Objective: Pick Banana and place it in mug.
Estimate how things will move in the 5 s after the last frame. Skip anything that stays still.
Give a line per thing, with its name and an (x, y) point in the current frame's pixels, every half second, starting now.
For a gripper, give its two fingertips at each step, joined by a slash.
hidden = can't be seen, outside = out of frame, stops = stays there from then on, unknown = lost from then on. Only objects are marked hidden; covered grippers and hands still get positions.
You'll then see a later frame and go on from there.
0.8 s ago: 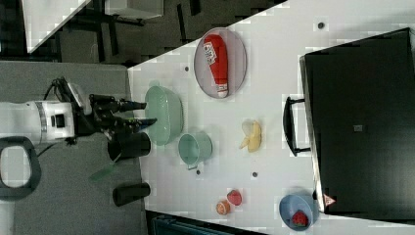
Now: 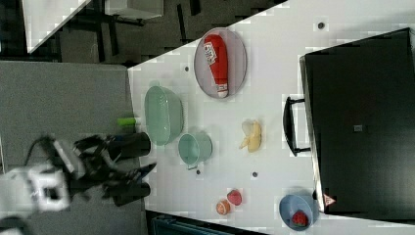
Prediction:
peeled yellow toy banana: (252, 136) (252, 136) (252, 136) (250, 136) (248, 137) (246, 137) (218, 144) (180, 152) (149, 160) (151, 161) (187, 156)
black robot gripper: (126, 138)/(156, 164) (197, 136)/(218, 153) (237, 140)/(254, 153) (244, 141)/(259, 151) (245, 139)/(256, 146) (246, 137)/(254, 141) (219, 143)/(226, 146) (181, 153)/(188, 156) (150, 162)/(157, 164) (152, 162)/(159, 165) (183, 151)/(195, 166)

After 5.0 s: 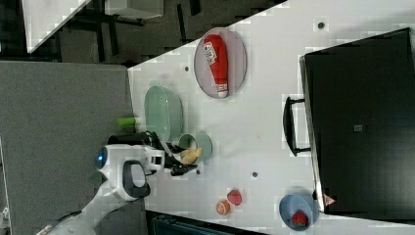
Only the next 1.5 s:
black robot gripper: (186, 150)/(198, 166) (164, 139)/(176, 157) (141, 128)/(153, 152) (124, 121)/(131, 155)

